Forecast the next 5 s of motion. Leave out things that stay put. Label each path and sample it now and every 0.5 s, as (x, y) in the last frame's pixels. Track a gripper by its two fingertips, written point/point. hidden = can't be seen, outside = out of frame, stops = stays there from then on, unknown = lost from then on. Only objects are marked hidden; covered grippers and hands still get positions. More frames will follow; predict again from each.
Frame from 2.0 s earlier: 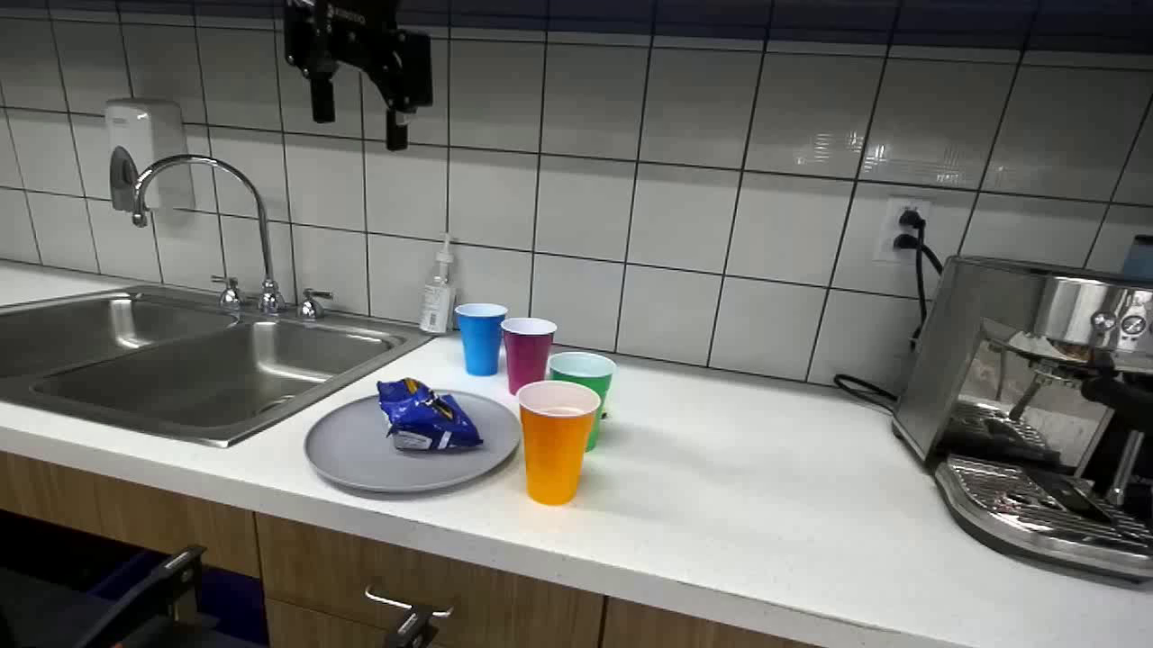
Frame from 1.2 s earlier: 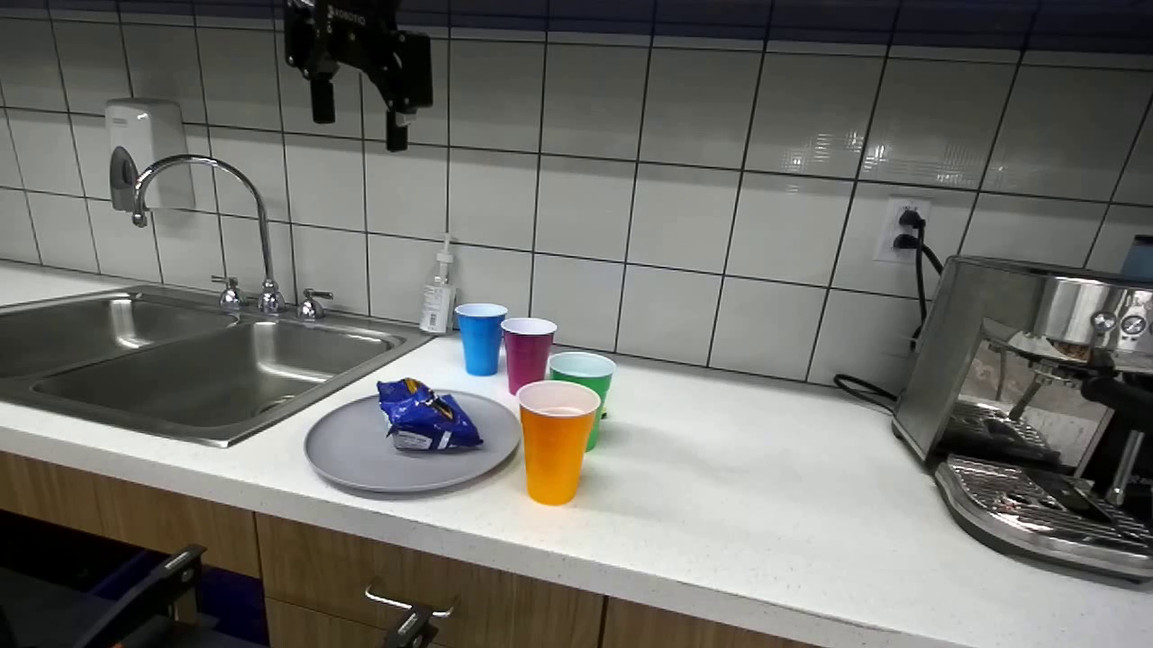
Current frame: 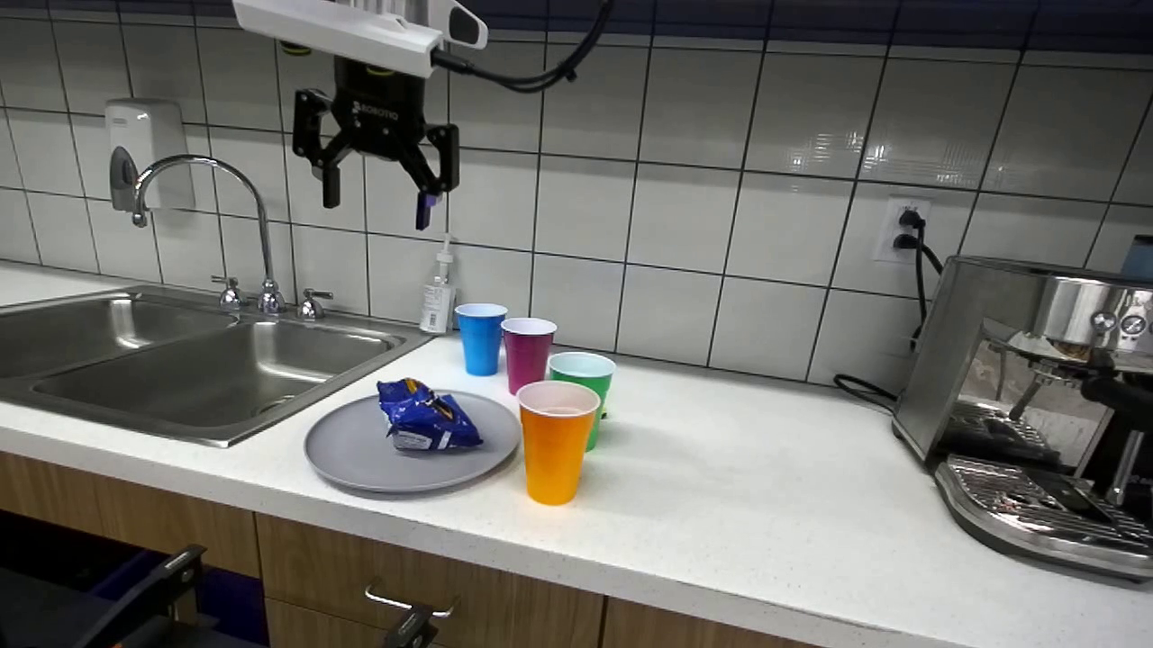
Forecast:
gripper: (422, 227)/(337, 209) (438, 263)/(354, 252) (441, 304)/(362, 297) (451, 330)/(378, 329) (457, 360)/(388, 363) (459, 371)/(394, 377) (454, 379)/(408, 384) (455, 382)/(418, 387) (467, 380)/(404, 389) (456, 392)/(413, 398) (437, 398)/(433, 398)

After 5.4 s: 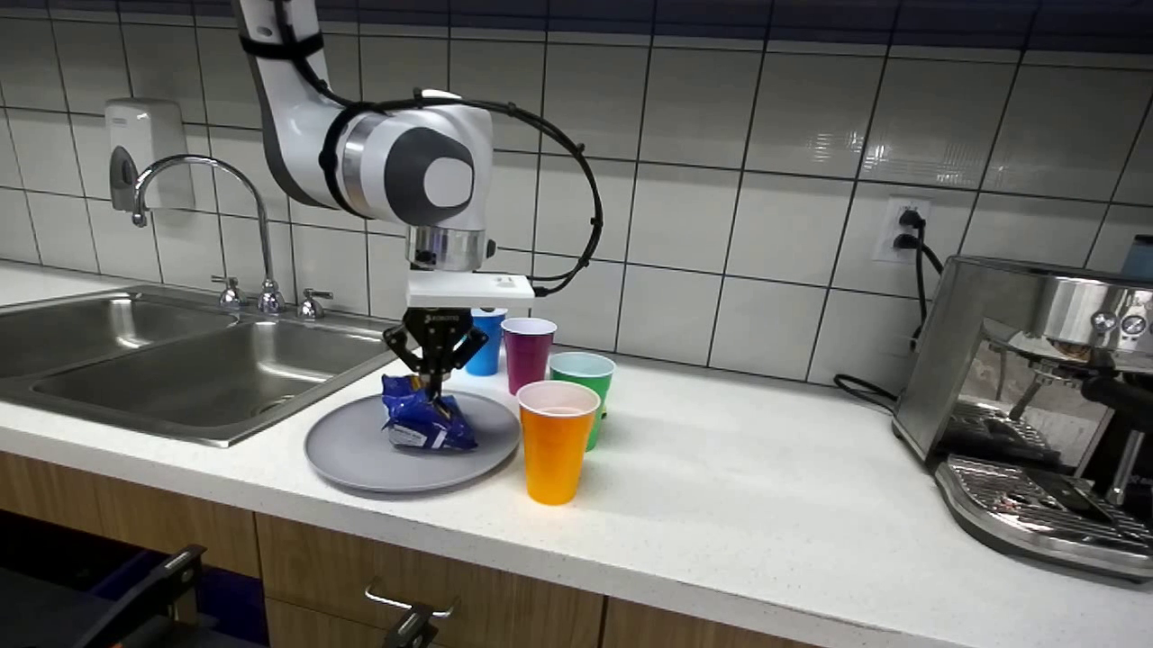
blue chip bag: (425, 416) (419, 370) (438, 310) (470, 291) (508, 290) (578, 291) (648, 291) (706, 317) (728, 378) (755, 440) (759, 474)
gripper: (433, 396)/(433, 397) (428, 352)/(427, 352) (447, 296)/(447, 296) (478, 273)/(478, 273) (519, 270)/(519, 270) (578, 265)/(578, 265) (654, 262)/(653, 262) (716, 291)/(715, 291) (732, 353)/(731, 353) (759, 414)/(759, 414) (760, 449)/(759, 449)

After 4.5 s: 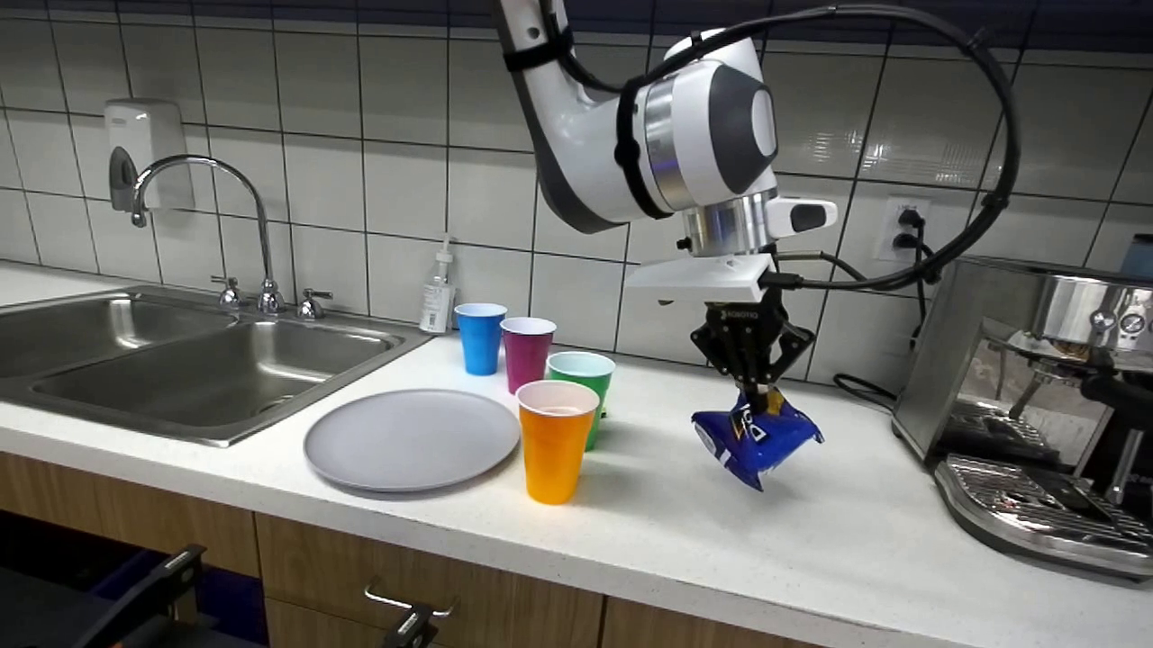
blue chip bag: (755, 437) (759, 473) (753, 487) (744, 489) stops
gripper: (758, 410)/(757, 410) (761, 448)/(760, 448) (755, 462)/(755, 462) (772, 449)/(741, 443) (788, 365)/(723, 357) (737, 289)/(672, 284) (659, 266)/(594, 258) (614, 273)/(543, 263) (600, 285)/(527, 274) (599, 285)/(527, 274) (589, 301)/(514, 290)

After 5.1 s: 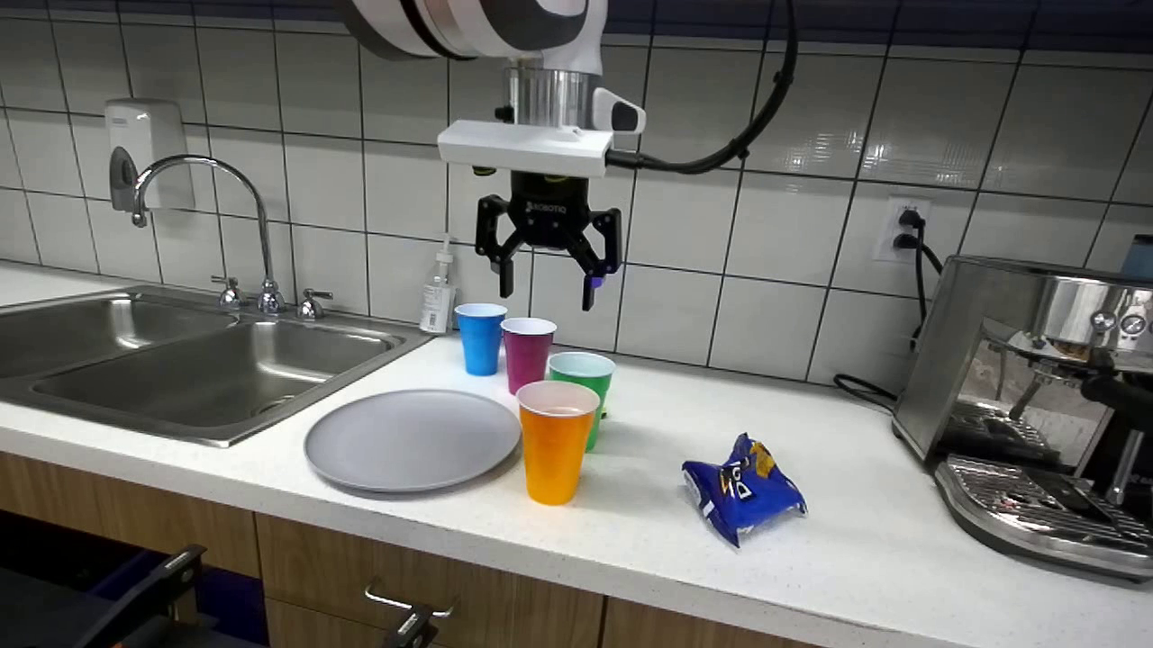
orange plastic cup: (557, 439) (557, 439) (557, 439) (557, 439) (557, 439) (557, 439) (560, 435) (563, 431) (560, 423) (555, 414) (545, 405)
gripper: (586, 307)/(510, 297) (566, 331)/(488, 323) (555, 346)/(477, 340) (552, 374)/(475, 367) (546, 394)/(473, 387) (550, 401)/(482, 396) (534, 409)/(507, 406) (534, 403)/(530, 403) (534, 403)/(531, 403) (528, 399)/(525, 398) (521, 377)/(517, 377)

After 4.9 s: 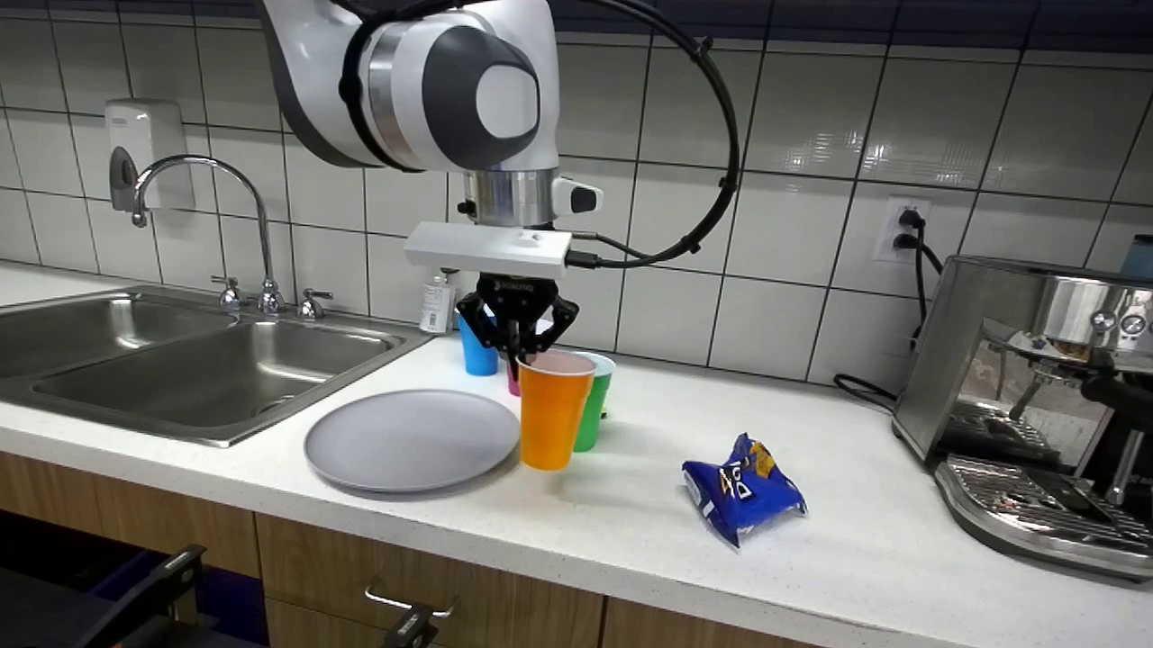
orange plastic cup: (551, 407) (507, 393) (464, 380) (427, 371) (406, 372) (385, 373) (375, 382) (370, 389) (368, 399) (359, 404) (355, 403)
gripper: (523, 380)/(519, 379) (492, 367)/(488, 367) (438, 352)/(434, 352) (388, 344)/(384, 344) (364, 344)/(360, 344) (352, 349)/(348, 349) (342, 356)/(337, 356) (337, 363)/(332, 363) (336, 375)/(332, 376) (324, 380)/(320, 380) (323, 381)/(312, 382)

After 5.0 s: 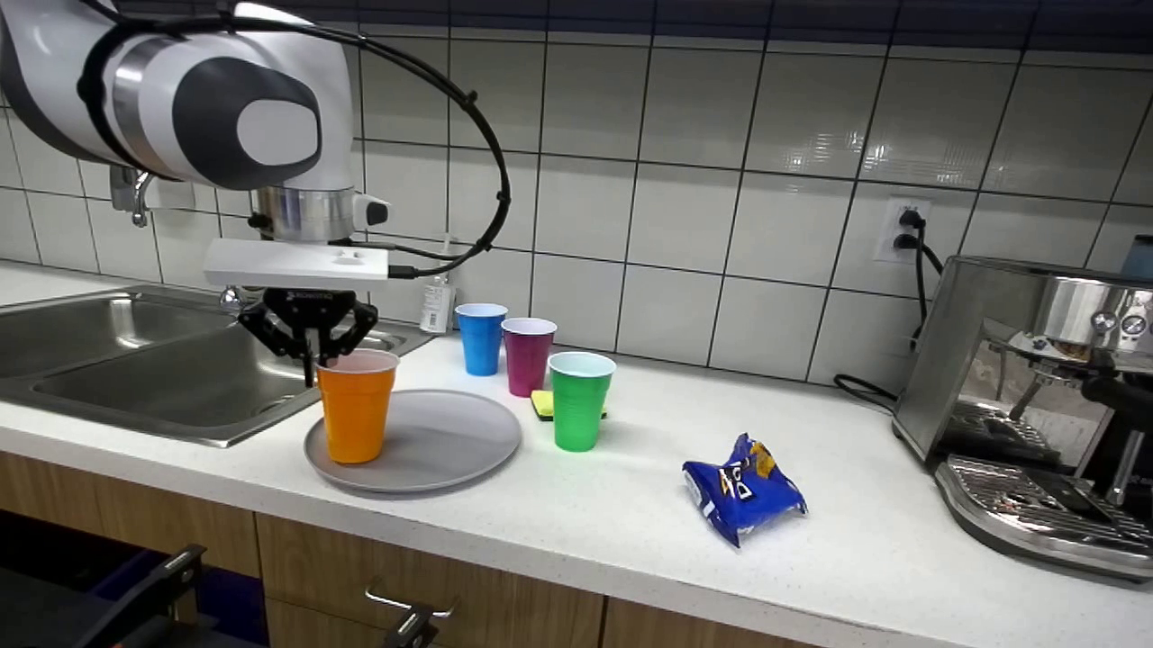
gripper: (323, 381)/(312, 382) (348, 383)/(287, 386) (356, 359)/(268, 360) (365, 321)/(275, 315) (396, 299)/(309, 292) (448, 304)/(364, 297) (509, 310)/(432, 302) (562, 329)/(491, 318) (607, 339)/(540, 328) (627, 352)/(564, 341) (639, 367)/(578, 356)

